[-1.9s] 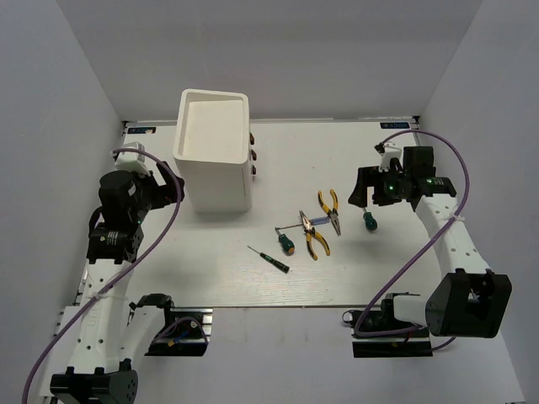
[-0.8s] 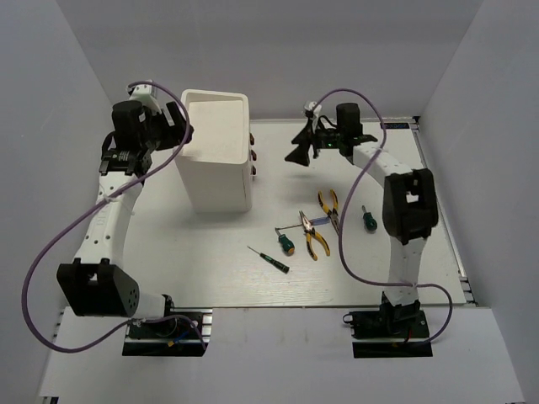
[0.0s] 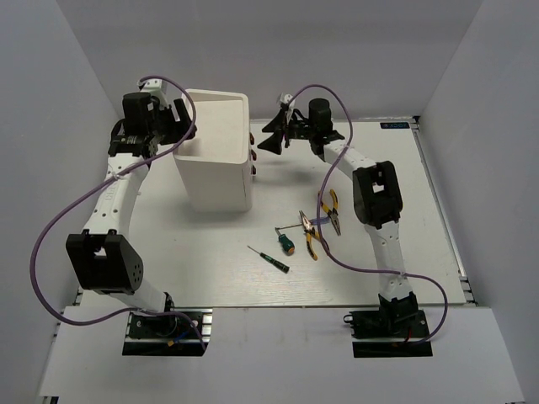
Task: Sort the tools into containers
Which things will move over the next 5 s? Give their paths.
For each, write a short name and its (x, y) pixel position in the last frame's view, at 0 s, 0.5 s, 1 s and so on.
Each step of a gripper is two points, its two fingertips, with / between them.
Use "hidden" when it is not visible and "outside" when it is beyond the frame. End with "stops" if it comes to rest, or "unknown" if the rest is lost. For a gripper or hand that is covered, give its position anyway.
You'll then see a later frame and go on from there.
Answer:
white three-drawer cabinet: (216, 151) (216, 151) (216, 151) (216, 151) (216, 150) (222, 149) (227, 148) stops
smaller yellow-handled pliers: (330, 210) (330, 210) (330, 210) (330, 210) (330, 210) (330, 210) (330, 210) (330, 210) (330, 210) (330, 210) (333, 199)
robot's left gripper: (172, 131)/(195, 127) (174, 132)/(197, 129) (176, 132)/(197, 129) (179, 134)/(195, 131) (180, 133)/(187, 132) (181, 133)/(187, 132) (179, 136)/(198, 133) (180, 127)/(201, 124) (176, 107)/(192, 106) (194, 152)/(206, 153) (211, 177)/(211, 177)
robot's right gripper: (258, 144)/(262, 130) (259, 148)/(260, 133) (251, 145)/(252, 129) (249, 142)/(249, 134) (251, 139)/(251, 139) (275, 136)/(275, 136) (293, 143)/(300, 127) (320, 170)/(320, 170) (334, 196)/(341, 192) (332, 206)/(340, 201) (334, 189)/(335, 189)

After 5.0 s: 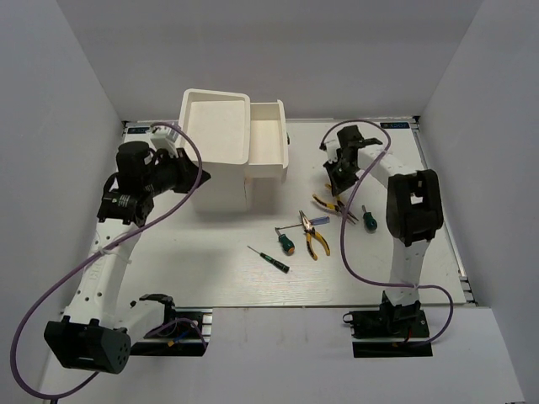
smaller yellow-handled pliers: (335, 205) (297, 90) (269, 113) (259, 131) (262, 140) stops
larger yellow-handled pliers: (313, 236) (313, 236) (313, 236) (313, 236) (313, 236) (313, 236) (316, 238) (337, 198) (299, 151) (272, 131) (271, 140)
robot's left gripper: (210, 175)/(210, 175) (228, 193)/(231, 193) (247, 193)/(255, 194) (277, 200)/(287, 203) (303, 222)/(316, 226) (302, 239)/(314, 243) (307, 243)/(310, 244) (327, 204)/(330, 205) (268, 122)/(272, 122) (261, 128)/(264, 128) (250, 124)/(272, 128)
robot's right gripper: (335, 194)/(336, 193) (300, 76)/(301, 75) (260, 109)/(261, 109) (276, 91)/(278, 91) (352, 154)/(352, 154) (370, 164)/(370, 164) (372, 170)/(372, 170) (374, 171)/(374, 171) (372, 175)/(372, 175) (371, 178)/(371, 178) (362, 177)/(364, 178)

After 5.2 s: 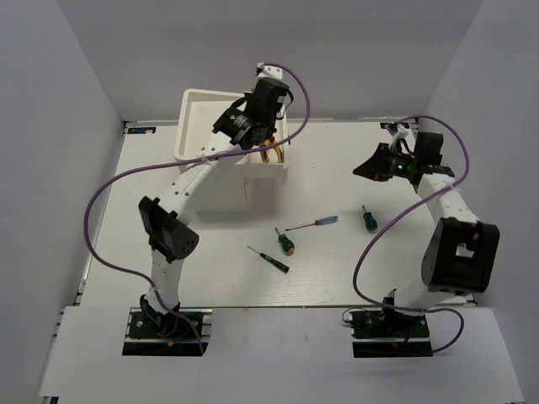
white three-drawer cabinet: (227, 148) (227, 148) (227, 148) (221, 149) (218, 150) (212, 153) (214, 154) (220, 154) stops
robot's left gripper: (257, 117)/(257, 117) (119, 126)/(137, 114) (137, 163)/(151, 152) (163, 151)/(176, 143) (164, 152)/(177, 145) (164, 152)/(177, 145) (168, 152)/(181, 145) (169, 159)/(187, 149) (159, 168)/(179, 154) (157, 174)/(178, 159) (158, 175)/(178, 159)
robot's right gripper: (353, 171)/(353, 171) (300, 134)/(300, 134) (289, 138)/(289, 138) (277, 136)/(277, 136) (274, 136)/(274, 136) (245, 165)/(245, 165) (252, 170)/(254, 168) (265, 170)/(274, 160) (261, 155)/(266, 143) (257, 158)/(258, 144) (256, 160)/(256, 149)

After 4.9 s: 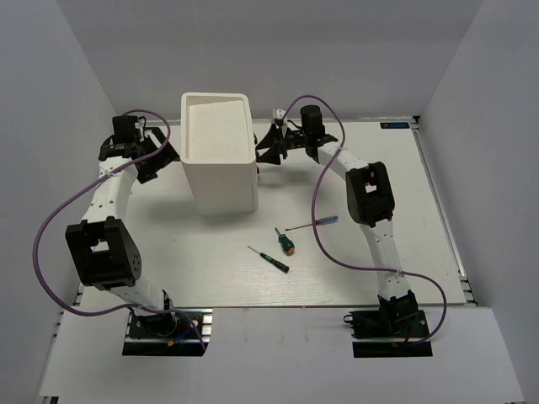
blue-handled screwdriver: (316, 223) (316, 223) (316, 223) (316, 223) (316, 223) (316, 223) (316, 222) (341, 164) (288, 132) (264, 138) hidden
robot's left gripper: (158, 174)/(178, 159) (158, 175)/(179, 160) (144, 172)/(164, 153) (150, 157)/(170, 145) (211, 158)/(216, 158) (242, 193)/(258, 198) (255, 216)/(273, 220) (245, 244)/(262, 241) (250, 253)/(269, 247) (256, 256)/(276, 248) (258, 265)/(276, 259)
robot's right gripper: (256, 160)/(256, 148) (257, 157)/(257, 157) (278, 150)/(278, 150) (293, 163)/(300, 146) (323, 197)/(323, 191) (326, 225)/(323, 214) (325, 221)/(325, 221) (352, 174)/(352, 171) (294, 136)/(296, 135) (265, 148)/(268, 150) (269, 156)/(277, 158)

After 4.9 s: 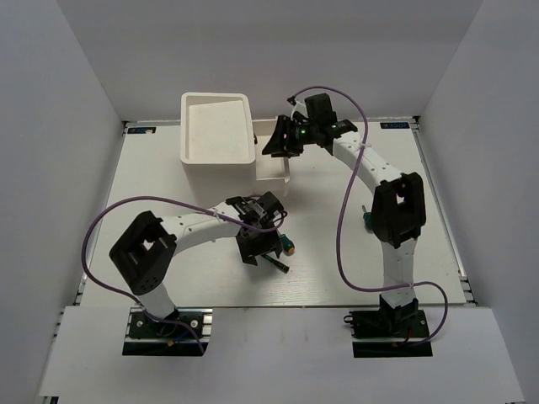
white three-drawer cabinet: (230, 154) (230, 154) (230, 154) (230, 154) (228, 153) (225, 153) (225, 153) (225, 153) (223, 153) (218, 154) (218, 155)
slim black-and-green screwdriver: (270, 260) (270, 260) (276, 261) (304, 184) (267, 143) (274, 161) (276, 163) (276, 163) (271, 162) hidden hidden
robot's left gripper: (257, 263)/(277, 256) (260, 265)/(277, 259) (276, 263)/(276, 263) (305, 189)/(306, 189) (264, 142)/(264, 142) (262, 138)/(281, 139) (169, 101)/(186, 94) (133, 157)/(143, 148) (170, 151)/(178, 144) (179, 154)/(186, 148) (183, 153)/(190, 147)
robot's right gripper: (263, 152)/(272, 155) (303, 154)/(311, 156) (325, 168)/(339, 171) (365, 190)/(365, 190) (364, 203)/(369, 203) (357, 200)/(363, 200) (321, 163)/(323, 162) (291, 143)/(292, 142) (277, 149)/(278, 148) (262, 155)/(262, 154) (255, 159)/(255, 159)

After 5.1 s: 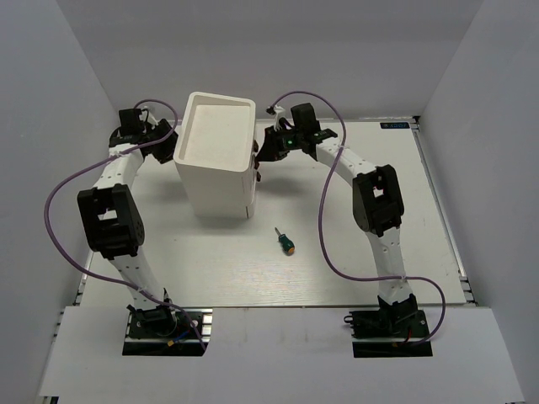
robot's left gripper: (181, 155)/(191, 147) (170, 168)/(185, 155) (166, 179)/(182, 164) (166, 184)/(182, 169) (169, 185)/(184, 169) (169, 189)/(185, 173) (158, 186)/(175, 167) (179, 133)/(179, 133) (280, 191)/(293, 195) (266, 226)/(288, 228) (273, 229)/(295, 231)
robot's right gripper: (255, 160)/(257, 159) (267, 184)/(272, 175) (261, 186)/(265, 176) (256, 180)/(260, 170) (257, 176)/(257, 176) (268, 174)/(268, 174) (285, 177)/(292, 165) (321, 155)/(321, 155) (360, 205)/(380, 201) (362, 224)/(379, 222) (351, 211)/(359, 210)

